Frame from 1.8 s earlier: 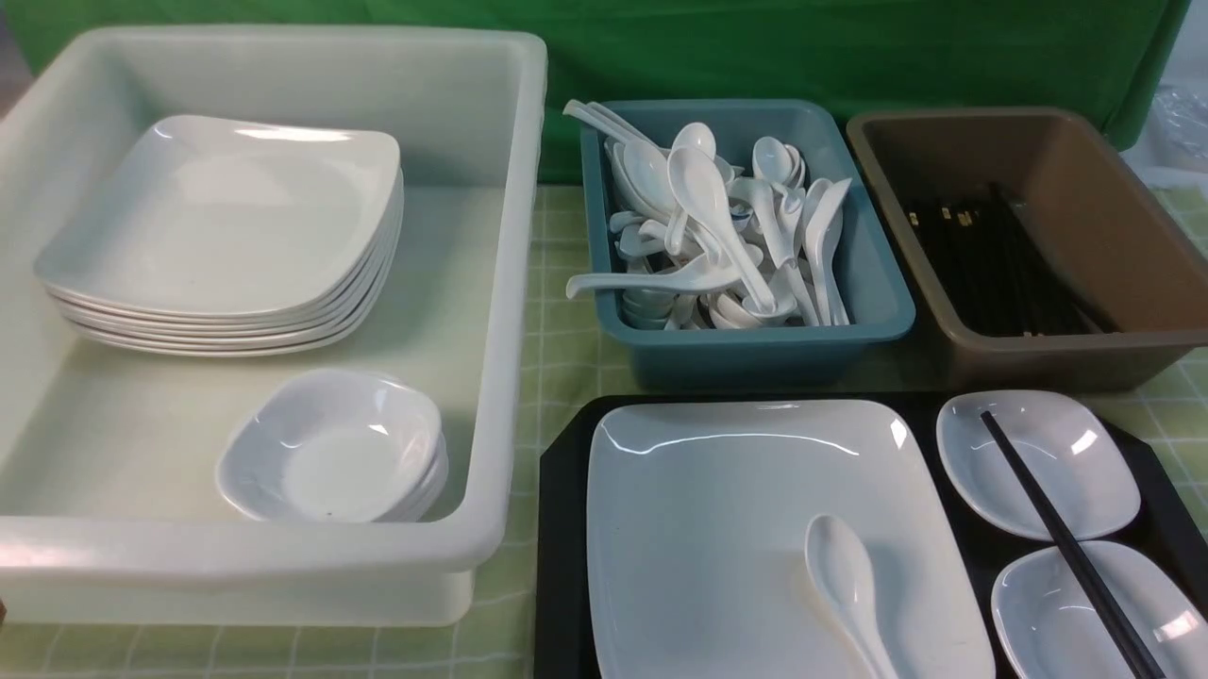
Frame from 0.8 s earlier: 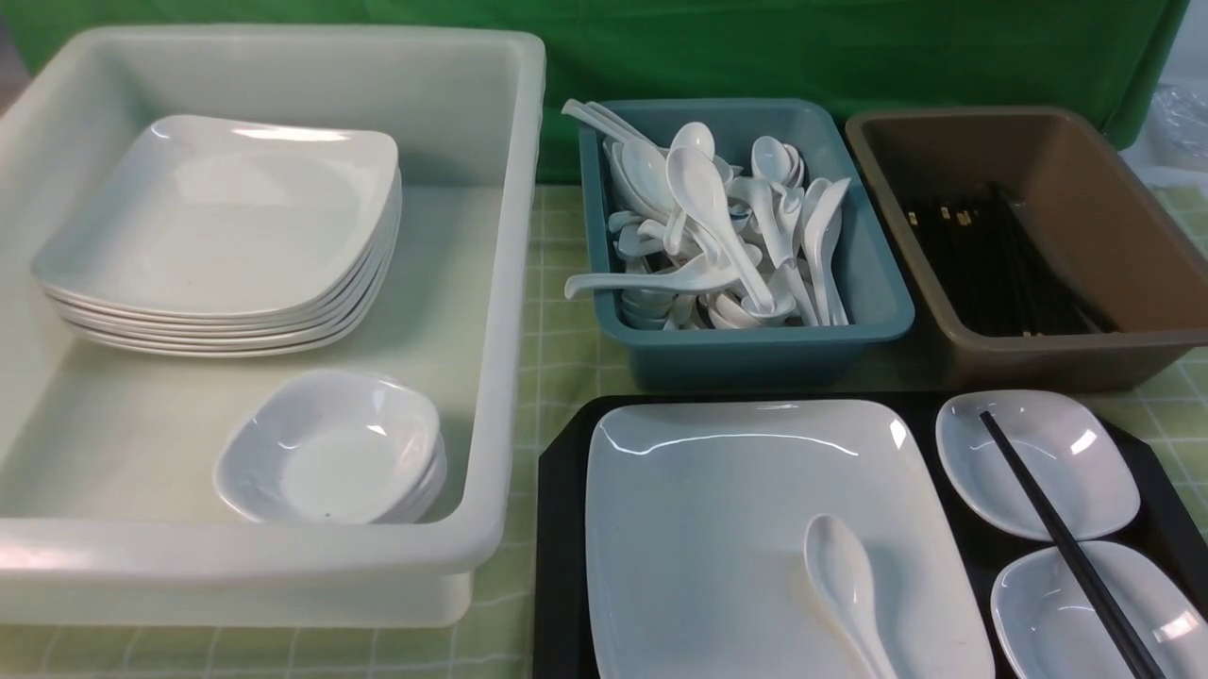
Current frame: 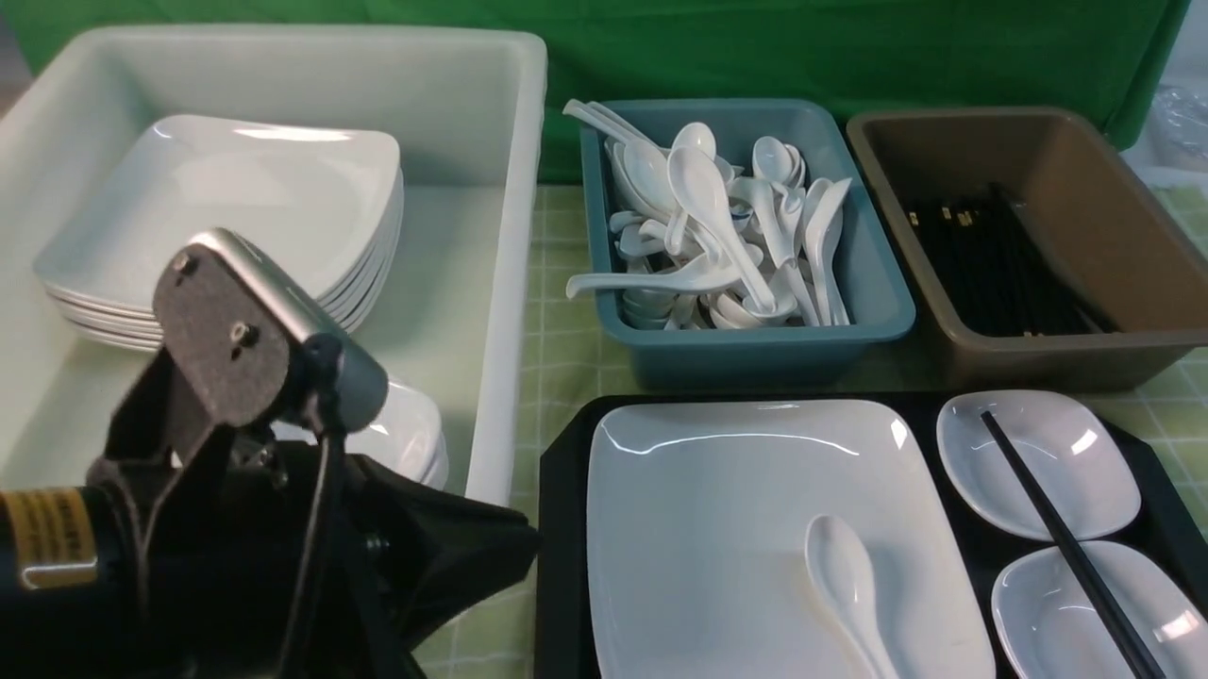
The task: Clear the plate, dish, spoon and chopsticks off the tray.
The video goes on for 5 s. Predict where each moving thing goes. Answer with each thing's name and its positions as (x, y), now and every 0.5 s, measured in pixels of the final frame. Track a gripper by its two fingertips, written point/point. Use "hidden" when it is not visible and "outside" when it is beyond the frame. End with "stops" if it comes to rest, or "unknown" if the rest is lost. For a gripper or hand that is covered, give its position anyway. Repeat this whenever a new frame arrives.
black chopsticks: (1078, 555) (1078, 555) (1078, 555) (1070, 526) (1061, 490) (1054, 205) (1034, 254) (1029, 283) (1029, 283) (1029, 283) hidden
small white dish: (1100, 619) (1100, 619) (1100, 619) (1100, 619) (1100, 619) (1100, 619) (1100, 619) (1100, 619) (1102, 617) (1030, 578) (652, 414)
robot's left gripper: (511, 546)/(514, 549) (537, 530)/(540, 533) (488, 507)/(491, 511) (448, 518)/(451, 522) (448, 455)/(451, 460) (417, 272)/(421, 276) (421, 321)/(425, 326) (417, 339)/(420, 344) (417, 348)/(421, 353) (419, 365)/(422, 370) (139, 373)/(143, 378)
robot's right gripper: outside outside (1086, 565)/(1150, 548) (1052, 583)/(1101, 572) (1072, 560)/(1091, 551) (1054, 112)/(1074, 114) (1026, 161)/(1082, 162) (1002, 627)/(1065, 584) outside/(1015, 651) (1030, 629)/(1042, 618) (883, 284)/(893, 276)

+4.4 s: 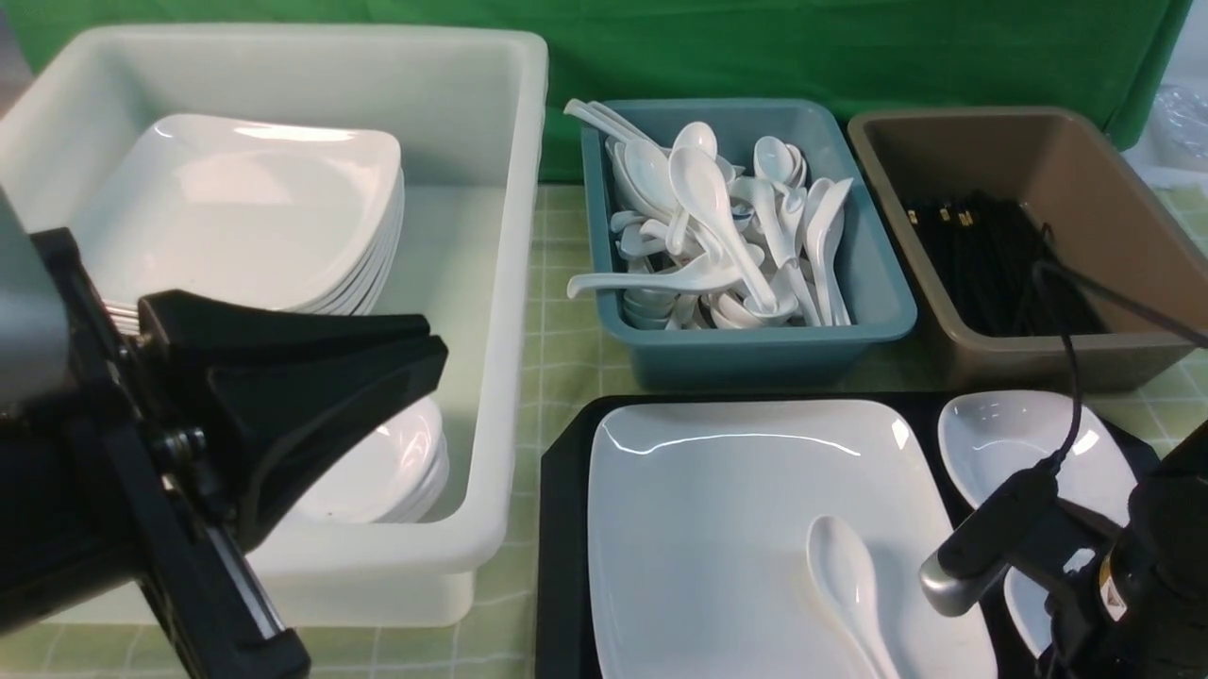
small white dish: (1106, 611) (728, 447) (349, 283) (309, 381) (328, 441) stops
robot's left gripper: (417, 351)/(421, 356) (259, 378)/(262, 383) outside outside outside outside outside outside outside outside/(2, 444) (2, 444)/(6, 448)
robot's right gripper: (1005, 662)/(1027, 639) (1001, 324)/(1011, 317) (266, 268)/(275, 256) (239, 395)/(260, 364) (310, 319)/(371, 237) (875, 408)/(908, 373) (973, 467)/(1017, 437) (958, 482)/(1000, 451) (953, 478)/(995, 447) (956, 473)/(1011, 435) (964, 484)/(982, 468)

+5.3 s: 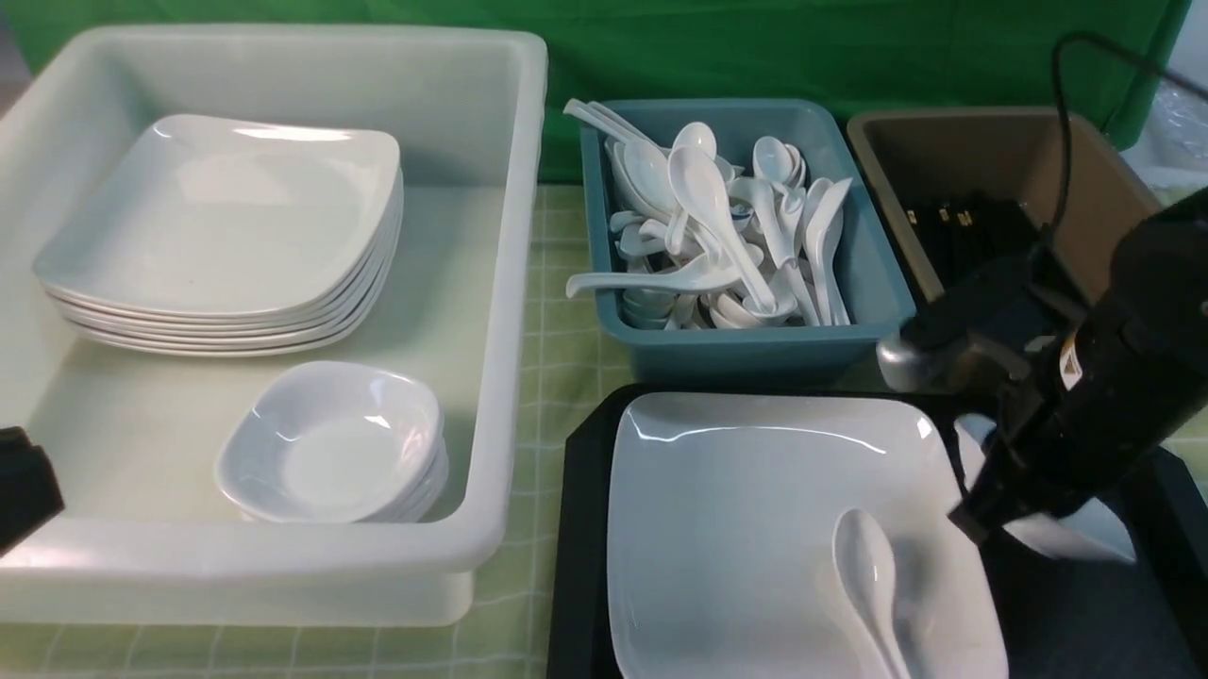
small white dish: (1044, 488) (747, 466) (449, 443) (327, 434) stops
white soup spoon: (872, 594) (869, 594) (866, 594) (864, 594) (864, 594) hidden hidden hidden (783, 98) (717, 211) hidden
robot's left gripper: (8, 459)/(11, 463) outside outside outside (495, 543)/(498, 545) (910, 660)/(921, 665) (869, 658)/outside (863, 672)/outside (801, 189)/(818, 193) (715, 150)/(792, 166) (807, 393)/(807, 394)
robot's right gripper: (951, 428)/(959, 422) (262, 299)/(271, 285) (214, 392)/(236, 345) (295, 279)/(343, 208) (1110, 441)/(1129, 427) outside outside outside outside outside outside

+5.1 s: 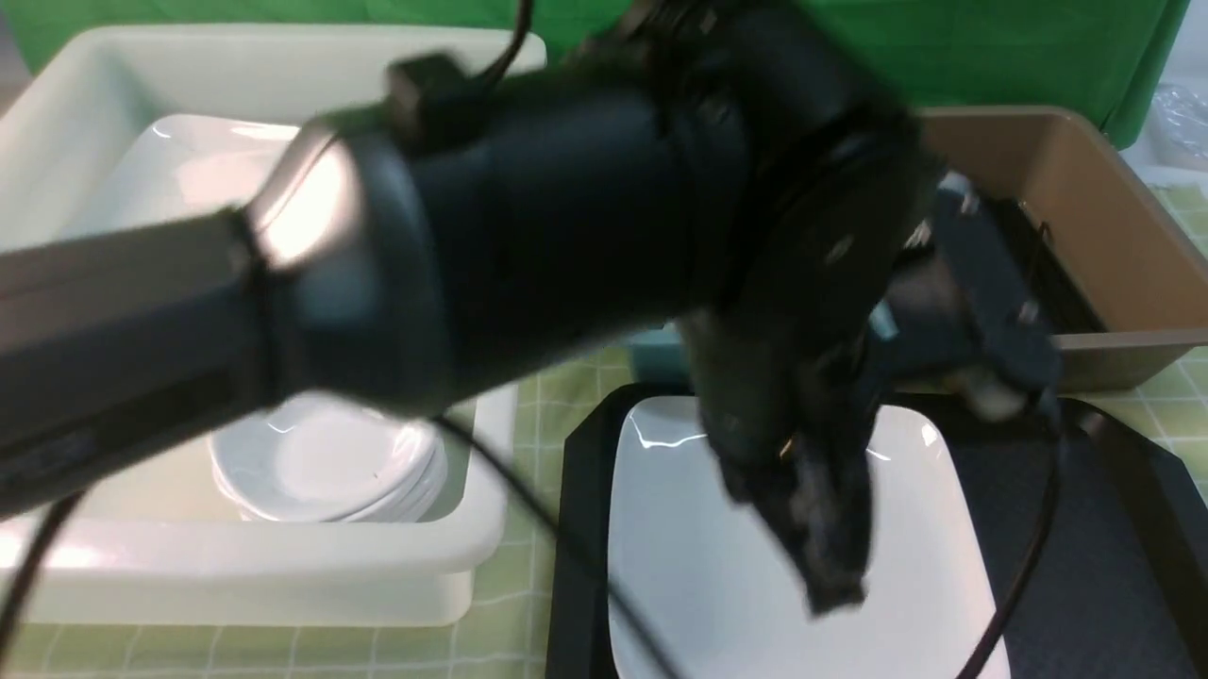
white square plate: (798, 547) (798, 547) (798, 547) (798, 547) (798, 547) (800, 550) (818, 573) (796, 560) (484, 287) (217, 136) (207, 183)
robot's left gripper: (783, 468)/(784, 468) (660, 671)/(660, 671) (699, 662)/(699, 668) outside (682, 677)/outside (679, 669)/outside outside outside (556, 177)/(558, 184) (220, 156)/(223, 161) (250, 236)/(253, 240)

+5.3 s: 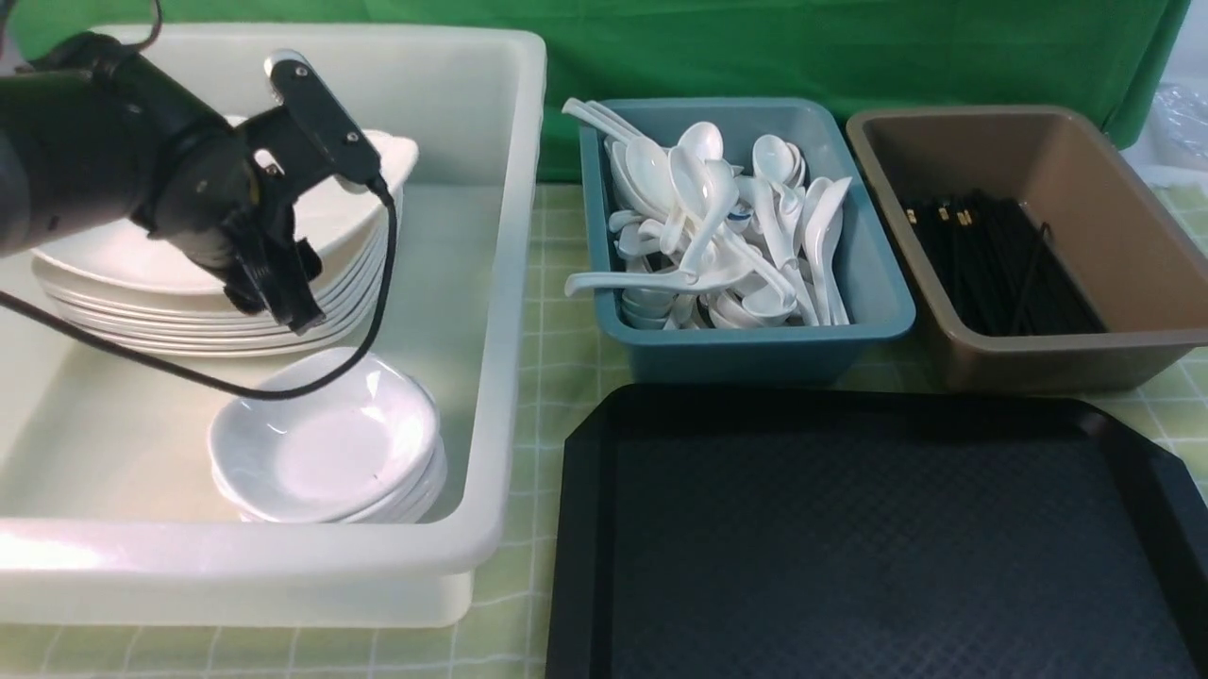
robot's left gripper: (245, 225)/(283, 276) (288, 78)/(367, 121) (137, 251)/(139, 253) (187, 429)/(189, 430) (216, 499)/(218, 501) (216, 500)/(218, 501) (217, 501)/(218, 502) (198, 488)/(200, 489) outside (19, 607)/(22, 607) outside/(4, 604)

